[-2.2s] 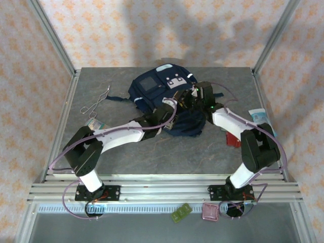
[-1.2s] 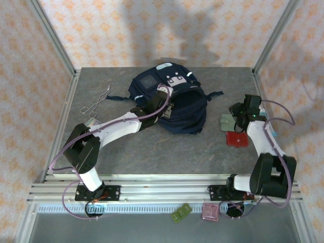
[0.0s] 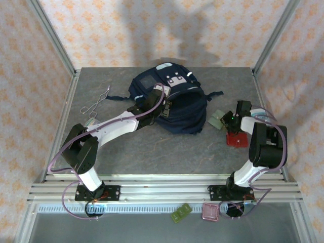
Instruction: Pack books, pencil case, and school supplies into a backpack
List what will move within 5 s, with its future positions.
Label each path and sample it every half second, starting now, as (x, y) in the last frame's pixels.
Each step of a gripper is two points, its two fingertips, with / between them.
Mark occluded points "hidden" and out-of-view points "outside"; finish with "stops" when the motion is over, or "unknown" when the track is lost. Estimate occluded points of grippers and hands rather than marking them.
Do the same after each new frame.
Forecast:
pale green wallet: (218, 119) (218, 108) (217, 104) (213, 104) (201, 105) (190, 106) hidden hidden hidden hidden hidden
red wallet: (237, 139) (237, 139) (237, 139) (237, 139) (237, 139) (237, 139) (237, 139) (237, 139) (237, 139) (236, 138) (232, 133)
left gripper: (170, 104)/(169, 106) (170, 102)/(168, 110) (178, 107)/(174, 117) (188, 114)/(181, 123) (183, 109)/(179, 115) (179, 104)/(177, 108) (178, 102)/(176, 105) stops
right gripper: (221, 119)/(223, 121) (222, 110)/(224, 112) (222, 106)/(223, 108) (218, 105)/(220, 107) (207, 106)/(208, 108) (195, 107)/(197, 109) (197, 107)/(199, 112) (207, 108)/(211, 116) (217, 108)/(223, 120) (229, 122)/(233, 137) (230, 127)/(234, 142)

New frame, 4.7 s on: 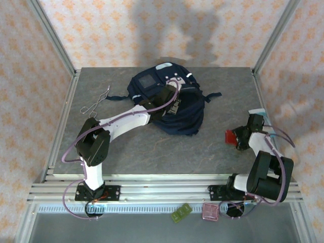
red wallet: (235, 138) (230, 130) (230, 130) (222, 128) (222, 126) (223, 126) (212, 113) (194, 102) hidden hidden hidden
left gripper: (179, 102)/(177, 104) (179, 102)/(177, 104) (179, 102)/(177, 104) (179, 102)/(177, 104) (179, 102)/(177, 104) (179, 102)/(177, 104) (179, 100)/(177, 102) (179, 99)/(177, 101) (179, 99)/(177, 102) (187, 103)/(184, 109) (178, 100)/(176, 108)
right gripper: (233, 132)/(237, 147) (228, 124)/(232, 139) (235, 121)/(240, 136) (224, 124)/(230, 136) (222, 127)/(228, 137) (224, 128)/(227, 134) (215, 117)/(217, 120) (196, 107)/(198, 109) (184, 101)/(186, 105) (192, 102)/(196, 109) (191, 109)/(196, 117)

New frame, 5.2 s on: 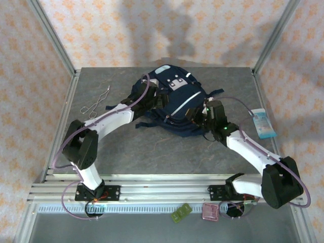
navy blue backpack: (173, 101) (173, 101) (174, 100) (175, 100) (175, 100) (175, 100) (176, 100) (175, 99) (176, 99) (181, 103) (182, 104)
left gripper: (168, 97)/(167, 104) (168, 98)/(168, 104) (169, 100)/(169, 104) (170, 101)/(170, 104) (171, 101)/(171, 104) (171, 101)/(171, 105) (172, 102)/(172, 105) (171, 102)/(171, 105) (171, 101)/(171, 104) (169, 93)/(169, 97) (167, 103)/(167, 109)
right gripper: (187, 112)/(192, 120) (181, 115)/(185, 121) (175, 117)/(178, 121) (172, 119)/(173, 121) (176, 120)/(178, 122) (181, 121)/(183, 123) (185, 121)/(187, 124) (187, 121)/(188, 124) (188, 123)/(190, 126) (174, 123)/(176, 130) (166, 123)/(169, 129)

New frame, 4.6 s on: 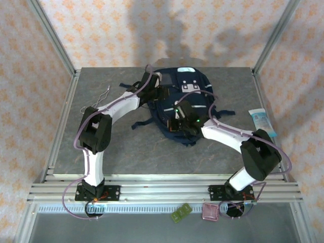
navy blue backpack: (183, 104) (181, 105) (182, 105) (181, 102) (178, 99) (178, 99) (180, 98) (181, 97) (180, 97) (175, 95) (172, 94)
left gripper: (169, 91)/(169, 95) (167, 106)/(166, 113) (167, 110)/(167, 114) (164, 104)/(164, 107) (154, 93)/(154, 98) (167, 108)/(165, 115) (164, 107)/(164, 111) (163, 106)/(163, 109) (161, 103)/(161, 106) (152, 96)/(149, 100) (136, 92)/(120, 99)
right gripper: (169, 123)/(171, 131) (166, 123)/(168, 129) (176, 125)/(178, 129) (187, 126)/(188, 128) (168, 123)/(169, 126) (166, 122)/(168, 127) (174, 125)/(175, 128) (186, 119)/(188, 122) (189, 115)/(190, 118) (197, 111)/(201, 115) (207, 102)/(222, 111)

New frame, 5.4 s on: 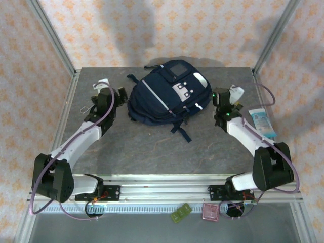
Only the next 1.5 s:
left gripper: (124, 89)/(97, 98) (118, 97)/(93, 105) (113, 104)/(89, 112) (108, 111)/(85, 119)
right gripper: (215, 95)/(239, 107) (218, 100)/(241, 112) (220, 106)/(244, 117) (223, 111)/(246, 122)

